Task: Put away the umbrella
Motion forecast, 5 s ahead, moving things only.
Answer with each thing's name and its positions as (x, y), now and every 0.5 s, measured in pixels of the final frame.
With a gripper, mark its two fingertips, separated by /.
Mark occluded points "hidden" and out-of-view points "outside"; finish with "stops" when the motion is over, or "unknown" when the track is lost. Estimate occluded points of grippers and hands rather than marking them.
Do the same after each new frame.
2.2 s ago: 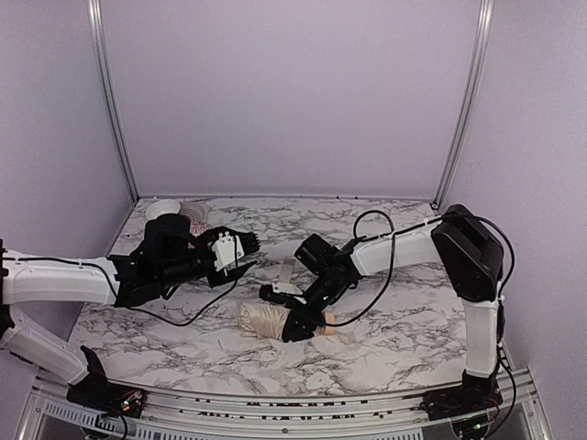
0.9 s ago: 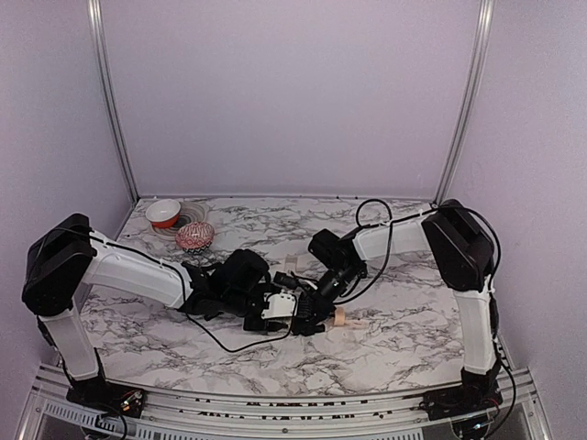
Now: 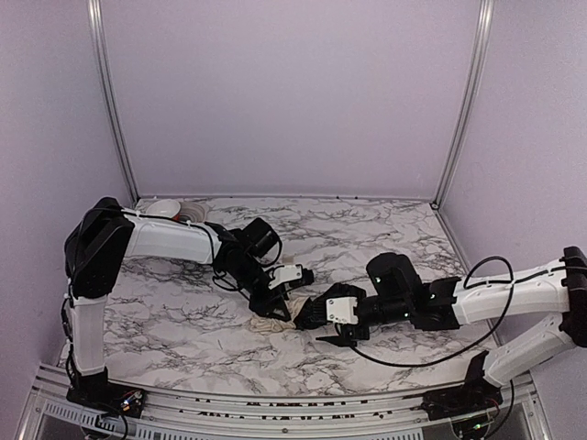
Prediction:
beige and black folding umbrella: (293, 314) (291, 318) (289, 320) (285, 316) (283, 308) (287, 307) (290, 307) (291, 305) (285, 298) stops
robot's left gripper: (285, 310)/(285, 323) (282, 316)/(282, 326) (279, 317)/(280, 325) (256, 290)/(260, 318) (255, 296)/(257, 339) (272, 295)/(270, 334) (279, 306)/(278, 323) (279, 302)/(281, 316) (276, 301)/(280, 310) (275, 303)/(279, 312) (274, 305)/(277, 314)
robot's right gripper: (318, 336)/(317, 300) (304, 330)/(298, 294) (298, 327)/(293, 308) (293, 321)/(291, 305) (291, 318)/(290, 306) (292, 322)/(289, 314) (297, 310)/(296, 304) (327, 273)/(334, 265) (322, 293)/(328, 284) (312, 306)/(314, 304) (305, 301)/(305, 301)

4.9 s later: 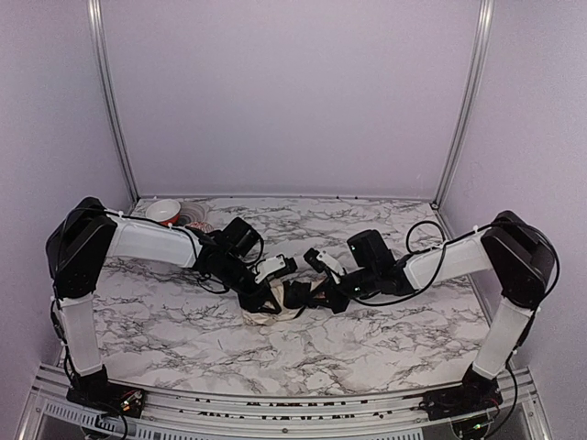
beige and black folding umbrella: (283, 300) (280, 302) (276, 294) (268, 268) (260, 243) (261, 236) (262, 232) (265, 240) (272, 257) (245, 227) (255, 240)
robot's left gripper: (274, 305)/(277, 314) (271, 307)/(276, 320) (272, 311)/(274, 315) (263, 297)/(266, 301) (255, 244)/(257, 251) (256, 233)/(258, 242) (257, 234)/(259, 244) (260, 249)/(261, 259) (262, 263)/(264, 274) (233, 228)/(239, 236) (241, 241)/(246, 248)
robot's right gripper: (306, 300)/(306, 300) (300, 304)/(300, 304) (295, 302)/(296, 300) (312, 285)/(317, 273) (305, 286)/(306, 260) (286, 307)/(280, 280) (278, 302)/(277, 299) (277, 286)/(277, 285) (280, 230)/(280, 230) (296, 273)/(296, 273) (301, 301)/(301, 300)

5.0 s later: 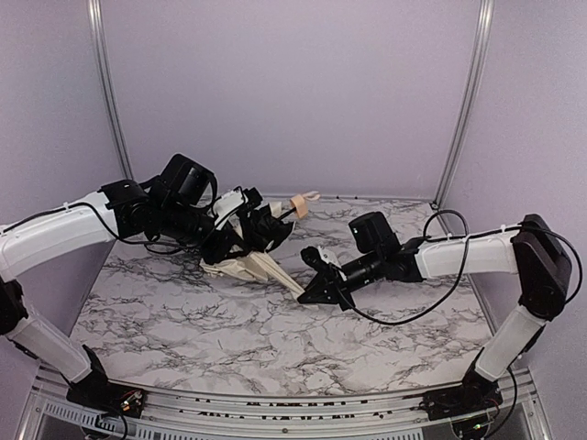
beige and black folding umbrella: (255, 239) (261, 253) (269, 269) (289, 298) (299, 323) (294, 336) (294, 334) (294, 334) (294, 334) (294, 335) (297, 330)
robot's left gripper: (241, 241)/(246, 248) (246, 272)/(248, 281) (265, 279)/(265, 290) (285, 292)/(284, 304) (281, 328)/(280, 338) (280, 337)/(278, 345) (280, 336)/(279, 344) (281, 338)/(279, 345) (281, 338)/(280, 345) (277, 314)/(275, 339) (264, 312)/(264, 344)
robot's right gripper: (301, 301)/(301, 300) (289, 264)/(289, 263) (293, 232)/(293, 232) (298, 236)/(297, 236) (287, 300)/(287, 300) (303, 279)/(308, 265) (320, 298)/(330, 263) (317, 349)/(322, 313) (302, 342)/(304, 325) (302, 332)/(302, 328) (304, 328)/(305, 324)

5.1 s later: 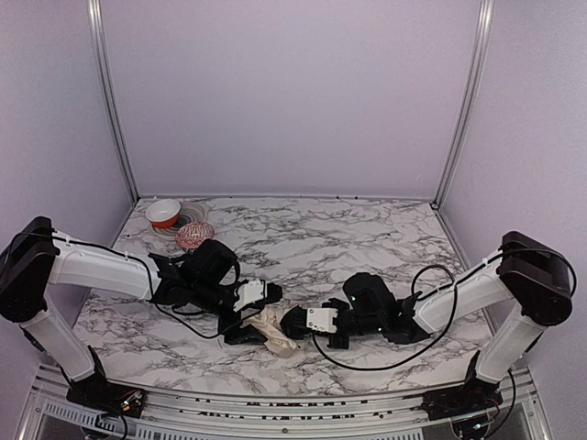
beige and black folding umbrella: (297, 329) (300, 323) (302, 315) (304, 308) (293, 292) (281, 263) (277, 259) (275, 239) (277, 239) (278, 238) (285, 233)
robot's left gripper: (264, 309)/(265, 340) (268, 311)/(271, 338) (269, 316)/(272, 334) (274, 321)/(275, 327) (272, 309)/(275, 315) (262, 267)/(265, 276) (257, 270)/(259, 280) (254, 244)/(257, 253) (253, 240)/(256, 250) (255, 237)/(257, 248) (254, 257)/(256, 266)
robot's right gripper: (304, 328)/(305, 325) (307, 326)/(308, 322) (304, 320)/(304, 316) (303, 315)/(303, 312) (312, 289)/(320, 264) (322, 297)/(326, 269) (309, 306)/(306, 269) (291, 305)/(290, 280) (302, 312)/(306, 279) (299, 308)/(300, 295) (300, 250)/(300, 250)

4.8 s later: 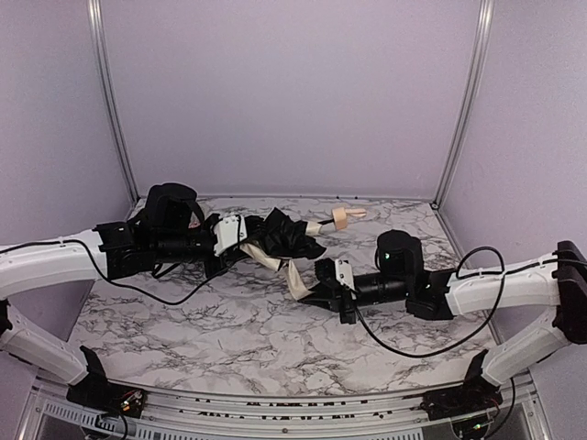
beige and black folding umbrella: (277, 240) (293, 227) (293, 203) (285, 181) (281, 213) (296, 272) (317, 309) (311, 327) (304, 326) (300, 319) (295, 308)
robot's left gripper: (255, 241)/(257, 251) (259, 258)/(262, 266) (278, 217)/(283, 222) (264, 190)/(269, 193) (269, 243)/(270, 252) (265, 277)/(263, 288) (295, 301)/(292, 311) (283, 334)/(279, 340) (284, 330)/(281, 334) (279, 334)/(280, 337) (263, 305)/(267, 311)
robot's right gripper: (298, 298)/(298, 298) (297, 235)/(297, 235) (277, 275)/(277, 275) (299, 281)/(299, 281) (305, 230)/(305, 230) (317, 210)/(317, 210) (295, 223)/(295, 222) (293, 276)/(293, 276) (297, 287)/(297, 287) (280, 320)/(280, 319) (270, 304)/(270, 303)

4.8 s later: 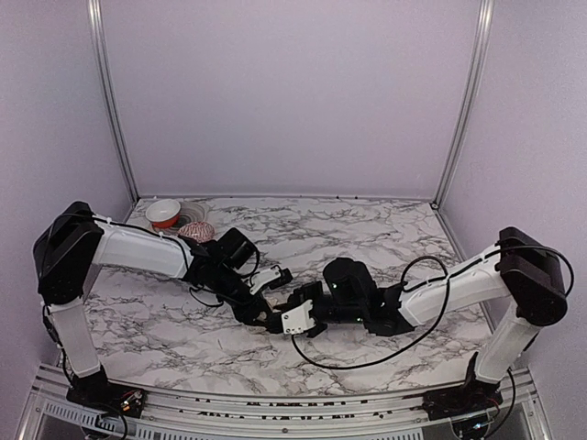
beige and black folding umbrella: (297, 312) (291, 302) (290, 308) (289, 312) (289, 312) (289, 312) (289, 312) (283, 296) (274, 236) (276, 202) (280, 206)
robot's left gripper: (270, 318)/(273, 322) (263, 303)/(266, 310) (263, 309)/(268, 323) (277, 299)/(277, 324) (273, 303)/(279, 323) (273, 310)/(279, 324) (275, 314)/(280, 325) (269, 294)/(279, 306) (257, 244)/(269, 256) (260, 208)/(269, 221) (263, 207)/(269, 222)
robot's right gripper: (275, 311)/(275, 310) (271, 306)/(271, 306) (271, 318)/(271, 318) (272, 327)/(272, 327) (272, 328)/(272, 328) (274, 327)/(274, 327) (276, 329)/(275, 326) (298, 337)/(297, 321) (315, 280)/(334, 253) (282, 258)/(289, 224) (279, 272)/(281, 252)

